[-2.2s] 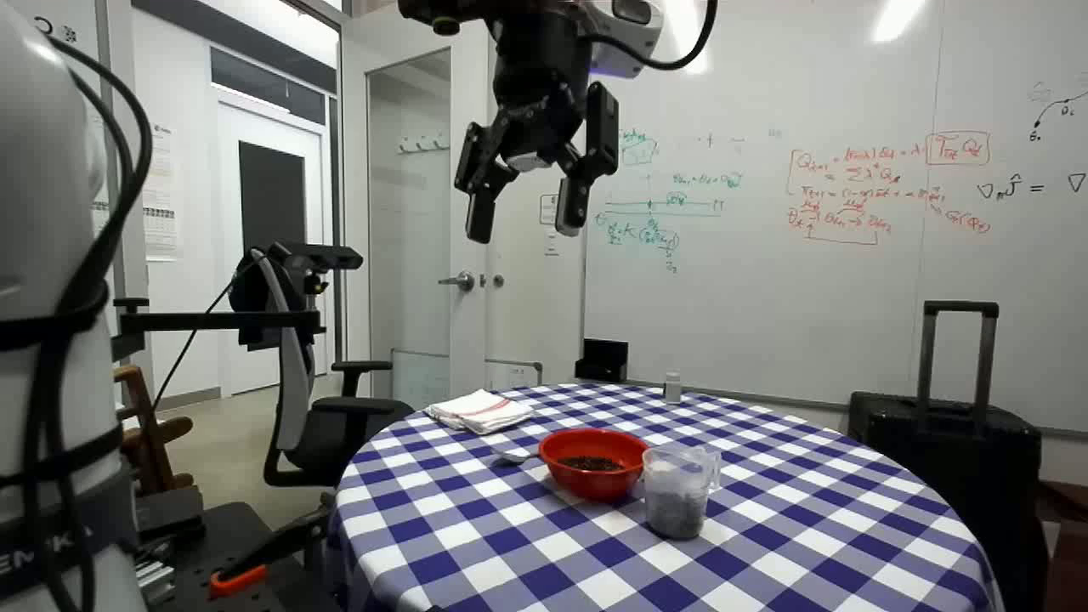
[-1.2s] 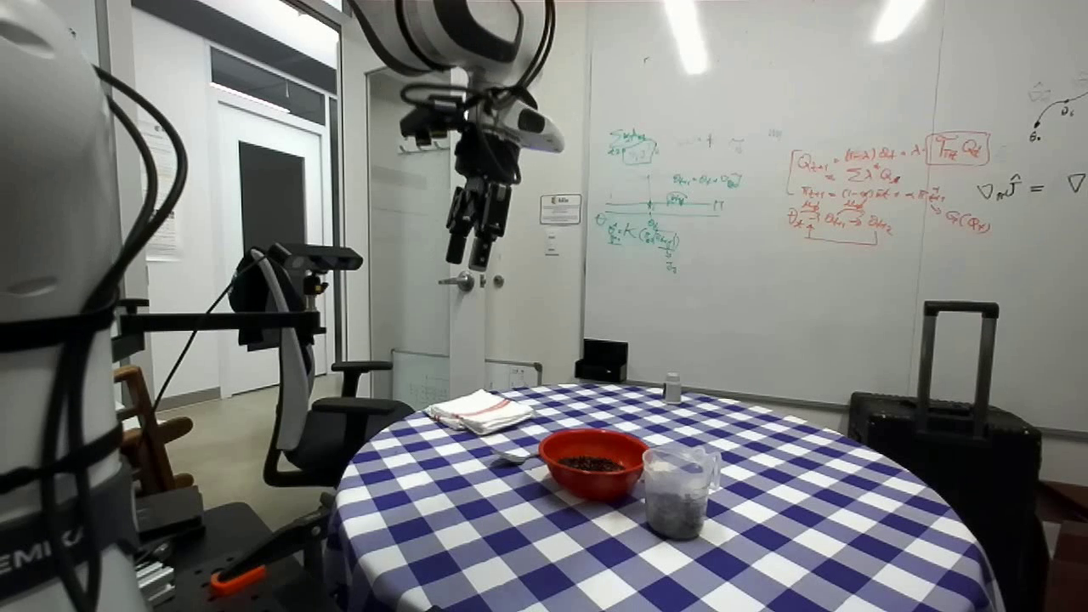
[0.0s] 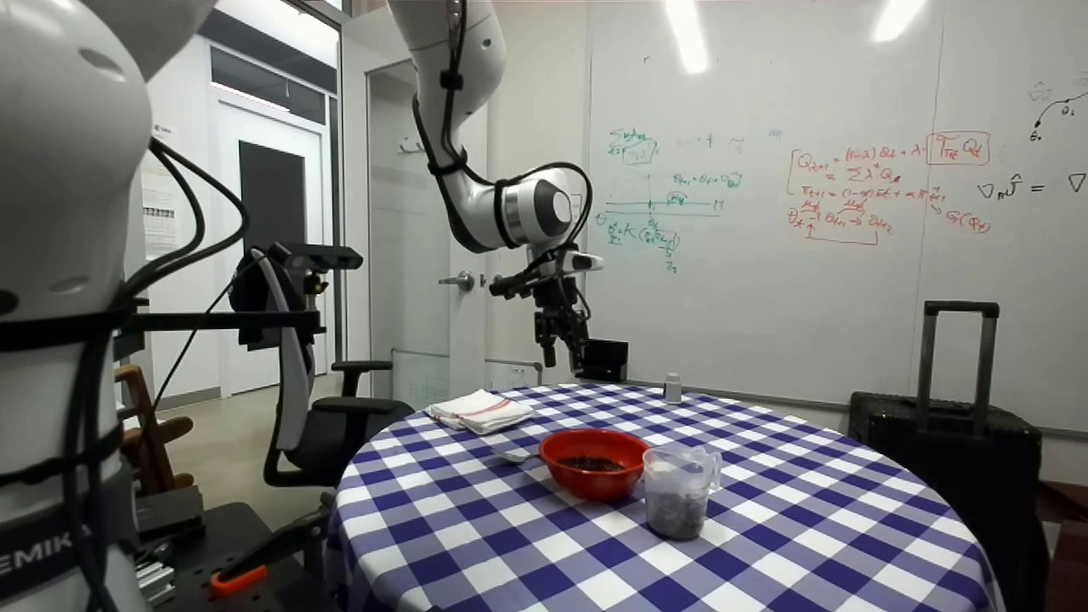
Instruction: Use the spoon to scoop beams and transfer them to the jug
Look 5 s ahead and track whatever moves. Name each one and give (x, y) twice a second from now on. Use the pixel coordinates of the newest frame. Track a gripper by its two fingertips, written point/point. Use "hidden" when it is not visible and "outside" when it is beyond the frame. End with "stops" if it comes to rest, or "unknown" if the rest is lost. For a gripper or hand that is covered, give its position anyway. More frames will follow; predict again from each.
metal spoon with red handle: (549, 452) (549, 452) (549, 452) (549, 452) (549, 452) (549, 452) (549, 450) (564, 420) (590, 388) (645, 400) (672, 387)
gripper: (577, 372)/(553, 367) (596, 397)/(572, 392) (602, 419)/(579, 413) (603, 435)/(581, 427) (587, 452)/(564, 444) (578, 452)/(563, 446) (572, 449)/(567, 447) (579, 427)/(574, 424) (617, 374)/(611, 371) (677, 390)/(671, 388) (700, 368)/(694, 366)

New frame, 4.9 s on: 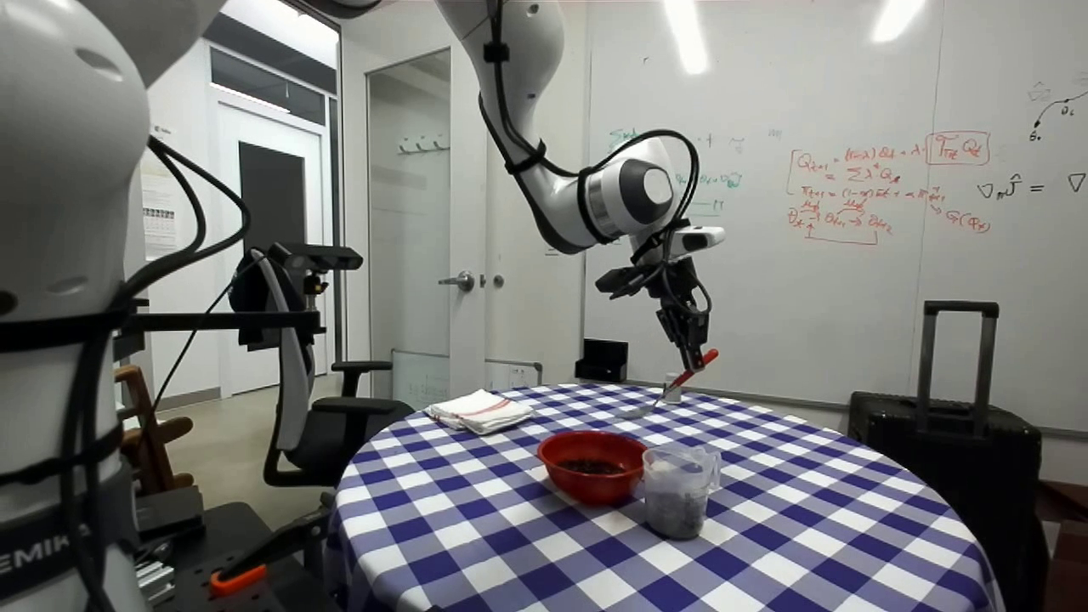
metal spoon with red handle: (672, 388) (674, 417) (667, 436) (654, 441) (639, 444) (624, 448) (616, 446) (610, 443) stops
red bowl: (593, 466) (596, 466) (602, 467) (602, 467) (596, 466) (591, 464) (585, 459) (580, 454) stops
spoonful of dark beans: (590, 468) (592, 468) (596, 469) (595, 469) (589, 468) (583, 468) (576, 463) (570, 458) stops
gripper: (698, 370)/(692, 368) (709, 396)/(704, 395) (701, 416)/(698, 415) (665, 423)/(663, 421) (658, 427)/(655, 425) (645, 433)/(642, 431) (636, 438)/(634, 436) stops

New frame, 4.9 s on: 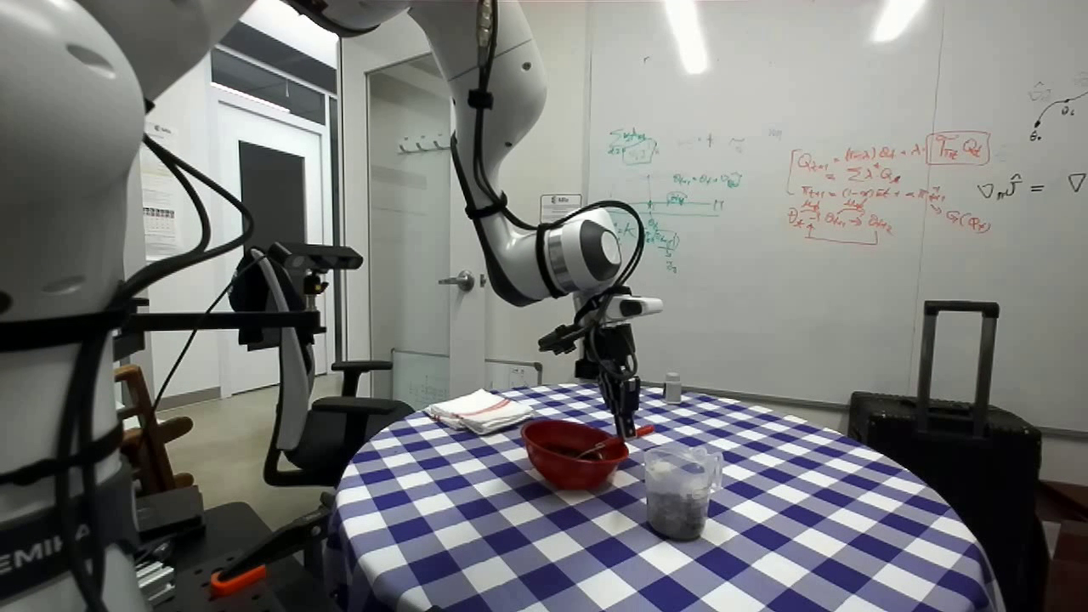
metal spoon with red handle: (609, 444) (597, 437) (589, 428) (612, 404) (654, 385) (695, 381) (734, 399) (750, 417) (747, 425) (749, 417) (752, 409)
spoonful of dark beans: (568, 457) (556, 448) (548, 437) (572, 410) (610, 392) (646, 389) (679, 407) (691, 428) (689, 442) stops
gripper: (630, 439)/(626, 437) (628, 433)/(623, 432) (619, 424)/(615, 421) (646, 403)/(643, 400) (688, 379)/(684, 377) (732, 376)/(729, 373) (778, 395)/(774, 392) (796, 414)/(792, 411) (786, 414)/(782, 412) (796, 403)/(793, 402) (802, 387)/(799, 387)

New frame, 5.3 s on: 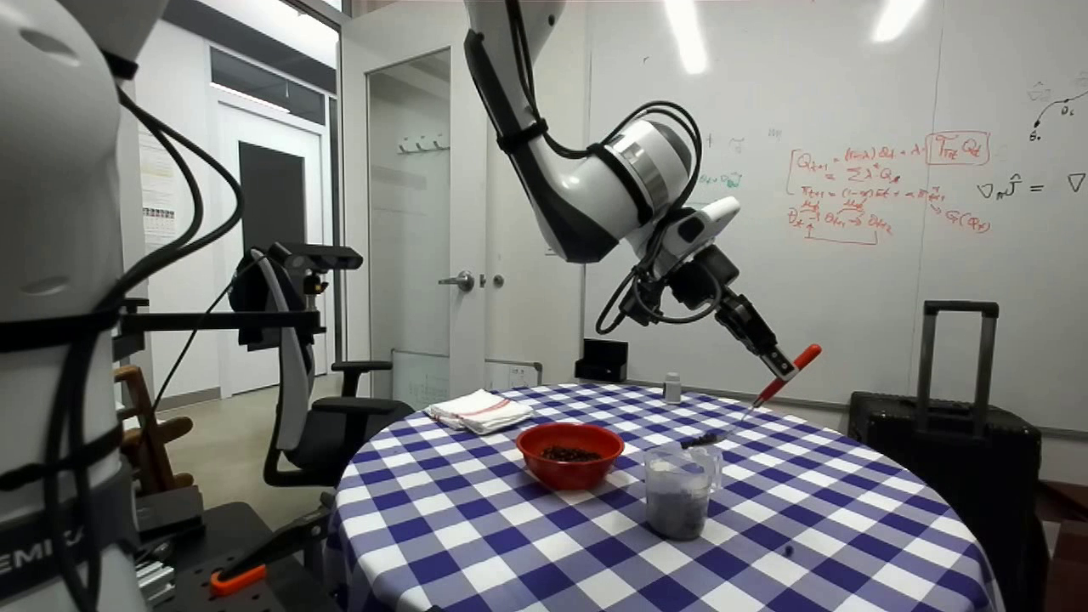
metal spoon with red handle: (753, 405) (747, 397) (758, 388) (748, 390) (715, 402) (677, 426) (631, 457) (594, 501) (578, 550) (567, 562) (566, 563)
spoonful of dark beans: (699, 442) (685, 465) (677, 500) stops
gripper: (791, 374)/(788, 374) (782, 368)/(779, 368) (788, 352)/(785, 351) (778, 354)/(776, 353) (746, 374)/(746, 374) (736, 406)/(738, 405) (657, 458)/(666, 457) (621, 517)/(632, 515) (606, 572)/(617, 568) (589, 592)/(615, 584) (595, 565)/(638, 542)

